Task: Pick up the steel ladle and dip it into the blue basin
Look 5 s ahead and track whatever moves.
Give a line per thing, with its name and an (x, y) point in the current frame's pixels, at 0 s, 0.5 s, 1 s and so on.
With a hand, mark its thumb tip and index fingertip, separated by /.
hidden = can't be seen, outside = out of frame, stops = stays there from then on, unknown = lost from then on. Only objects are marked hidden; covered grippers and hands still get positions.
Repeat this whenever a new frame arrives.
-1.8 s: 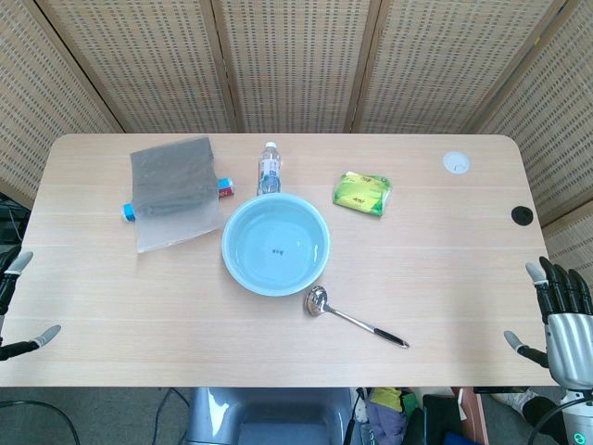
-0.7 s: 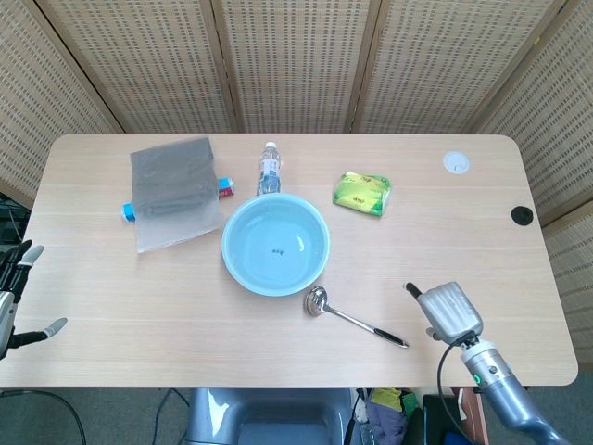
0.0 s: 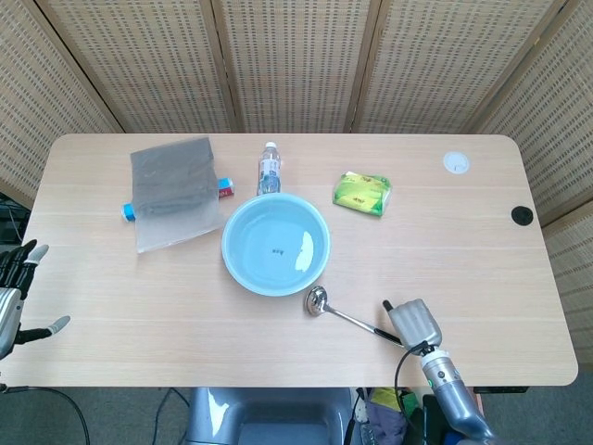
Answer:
steel ladle with black handle: (354, 320) (351, 320) (350, 320) (351, 318) (352, 315) (352, 315) (352, 315) (353, 309) stops
right robot hand: (400, 341)/(385, 306) (392, 342)/(378, 311) (387, 341)/(374, 313) (386, 334)/(374, 305) (388, 321)/(377, 286) (381, 327)/(367, 296) (381, 330)/(369, 303) (388, 317)/(379, 286) (389, 317)/(381, 286) (384, 323)/(377, 294) (379, 324)/(373, 297)

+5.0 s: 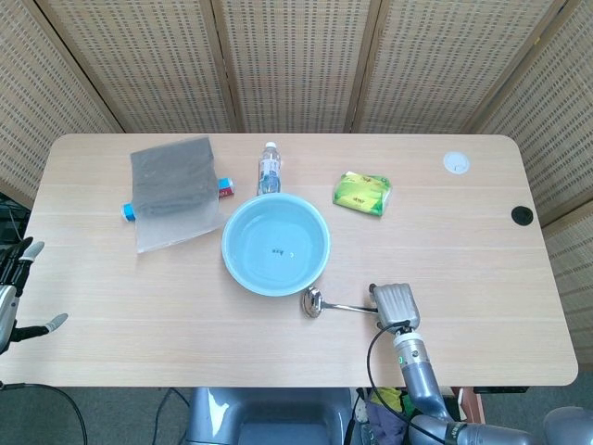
steel ladle with black handle: (354, 307) (354, 307) (355, 306) (355, 307) (356, 311) (362, 310) (375, 310) (371, 276) (349, 234) (325, 211) (321, 218)
left robot hand: (67, 314)/(43, 243) (69, 315)/(45, 243) (69, 315)/(46, 243) (69, 315)/(46, 243) (69, 315)/(46, 243) (68, 315)/(45, 242) (68, 314)/(45, 242) (69, 311)/(47, 239) (68, 306)/(45, 235) (66, 300)/(42, 232) (66, 300)/(42, 231)
right robot hand: (379, 324)/(373, 297) (377, 324)/(372, 297) (384, 321)/(378, 296) (385, 321)/(379, 298) (385, 321)/(379, 298) (395, 311)/(390, 296) (408, 306)/(405, 293) (406, 271)/(402, 258) (377, 231)/(373, 218) (341, 211)/(336, 198) (334, 213)/(327, 198)

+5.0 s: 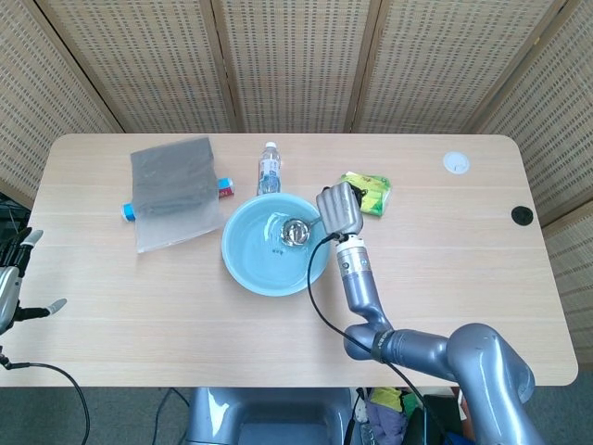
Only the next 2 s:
steel ladle with black handle: (321, 218) (313, 228) (303, 248) (306, 257) (318, 238)
right robot hand: (334, 213)/(327, 198) (320, 229)/(314, 214) (311, 248)/(308, 230) (321, 252)/(316, 237) (335, 237)/(331, 223)

